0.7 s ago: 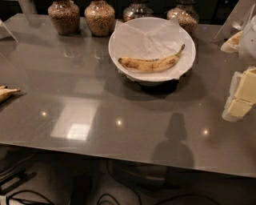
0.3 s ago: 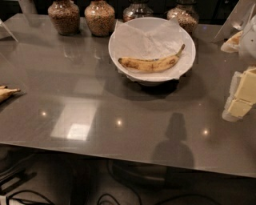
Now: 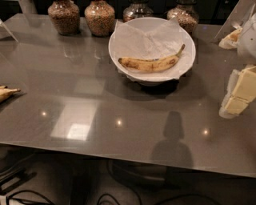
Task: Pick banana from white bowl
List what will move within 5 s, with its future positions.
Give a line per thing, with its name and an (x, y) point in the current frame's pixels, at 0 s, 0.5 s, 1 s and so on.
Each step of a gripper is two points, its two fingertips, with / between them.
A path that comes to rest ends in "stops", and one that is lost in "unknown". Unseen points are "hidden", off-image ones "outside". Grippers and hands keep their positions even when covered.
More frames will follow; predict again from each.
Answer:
robot gripper: (226, 115)/(221, 45) (198, 97)/(197, 28) (180, 83)/(179, 17) (170, 75)/(169, 9) (166, 68)/(165, 5) (162, 61)/(160, 8) (158, 55)/(157, 29) (155, 59)/(154, 40) (152, 66)/(153, 45) (152, 69)/(153, 48) (152, 71)/(152, 52)

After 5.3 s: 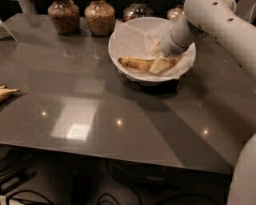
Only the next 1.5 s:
spotted yellow banana: (152, 64) (152, 63) (152, 61) (152, 57)
robot gripper: (152, 72)/(152, 54) (152, 72)/(152, 56) (153, 70)/(153, 54) (154, 67)/(154, 50)

